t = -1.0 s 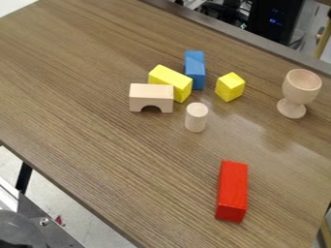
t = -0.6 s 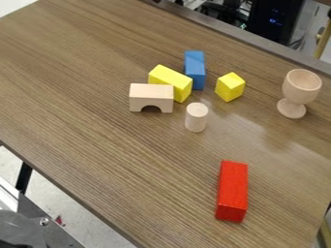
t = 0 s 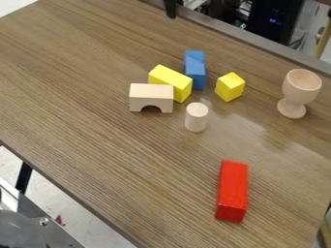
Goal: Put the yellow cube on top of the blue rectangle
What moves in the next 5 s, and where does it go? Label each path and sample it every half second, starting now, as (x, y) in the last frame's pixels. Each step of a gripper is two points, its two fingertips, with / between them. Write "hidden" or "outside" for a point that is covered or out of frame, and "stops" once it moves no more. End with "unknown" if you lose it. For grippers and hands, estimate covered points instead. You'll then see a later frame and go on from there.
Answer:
yellow cube: (230, 86) (230, 86) (230, 86) (230, 86) (230, 86) (230, 86) (229, 86) (227, 84) (226, 75) (216, 52) (206, 48)
black gripper: (172, 17)/(215, 17) (180, 32)/(217, 36) (191, 47)/(223, 57) (195, 58)/(227, 69) (201, 65)/(233, 78) (206, 72)/(239, 86) (209, 76)/(238, 89) (213, 80)/(236, 90) (213, 74)/(236, 80) (203, 54)/(228, 55) (194, 49)/(220, 51)

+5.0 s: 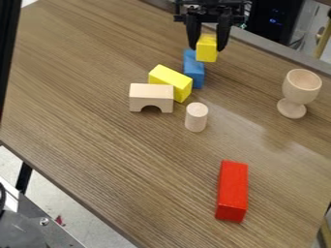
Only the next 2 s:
yellow cube: (206, 48) (205, 52) (203, 52) (196, 49) (193, 49)
black gripper: (194, 49)/(220, 51) (192, 53)/(217, 55) (190, 53)/(216, 55) (183, 51)/(208, 52) (181, 50)/(206, 51)

